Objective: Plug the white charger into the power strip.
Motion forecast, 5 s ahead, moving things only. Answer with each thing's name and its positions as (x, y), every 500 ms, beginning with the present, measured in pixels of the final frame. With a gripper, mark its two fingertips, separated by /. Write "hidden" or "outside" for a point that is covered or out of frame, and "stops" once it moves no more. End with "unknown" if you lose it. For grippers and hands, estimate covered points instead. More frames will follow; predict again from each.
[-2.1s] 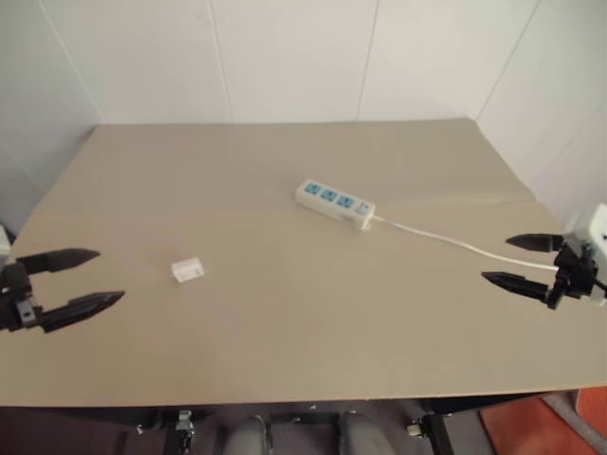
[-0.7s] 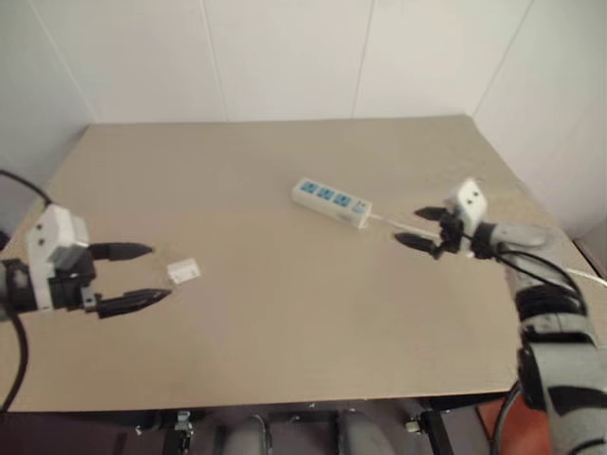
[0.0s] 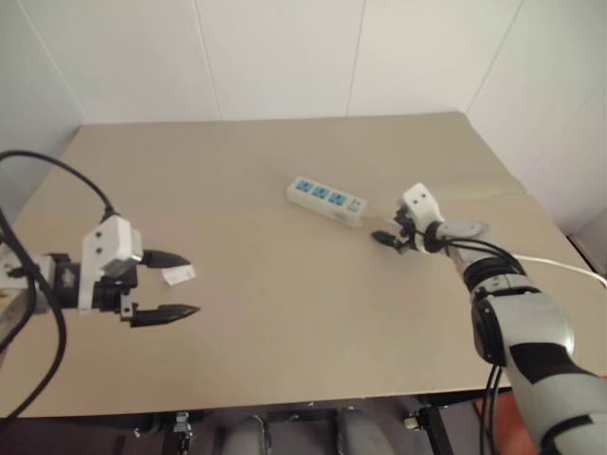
white power strip with blue sockets: (326, 201) (319, 202) (310, 235) (310, 257) (311, 258) (311, 258) (311, 258) (292, 282) (273, 307) (271, 305) (268, 303)
left gripper: (201, 309)/(192, 263) (201, 317)/(193, 271) (205, 321)/(198, 275) (206, 320)/(201, 274) (206, 319)/(201, 274) (206, 321)/(200, 275) (206, 322)/(200, 276) (195, 288)/(188, 246) (185, 258)/(177, 220) (188, 276)/(182, 238) (192, 295)/(187, 256)
right gripper: (370, 234)/(392, 218) (373, 232)/(377, 229) (370, 270)/(373, 266) (362, 289)/(376, 273) (346, 286)/(369, 263) (333, 285)/(356, 263) (319, 283)/(343, 263) (310, 304)/(326, 275) (301, 324)/(309, 287) (298, 324)/(307, 287) (295, 323)/(305, 286)

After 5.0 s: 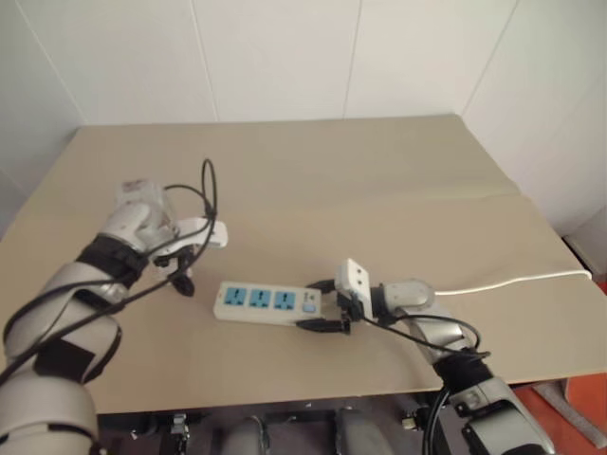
white charger: (175, 272) (175, 272) (171, 270) (230, 242) (270, 255) (276, 281) (282, 285) (287, 289) (290, 294) (288, 297) (286, 301)
left gripper: (192, 295)/(187, 256) (193, 288)/(188, 255) (187, 279)/(186, 258) (249, 239)/(245, 228) (282, 245)/(280, 233) (288, 277)/(289, 263) (293, 281)/(295, 268) (299, 286)/(301, 273) (301, 290)/(304, 277) (299, 297)/(302, 282) (296, 303)/(299, 287)

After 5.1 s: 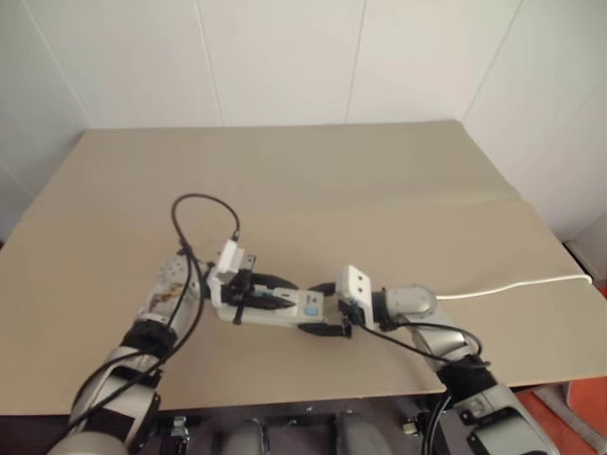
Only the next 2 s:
left gripper: (296, 304)/(299, 288) (289, 314)/(293, 287) (280, 325)/(287, 285) (246, 330)/(249, 282) (196, 340)/(192, 286)
right gripper: (297, 327)/(307, 289) (298, 327)/(308, 289) (299, 326)/(309, 289) (332, 331)/(338, 290) (386, 338)/(387, 292)

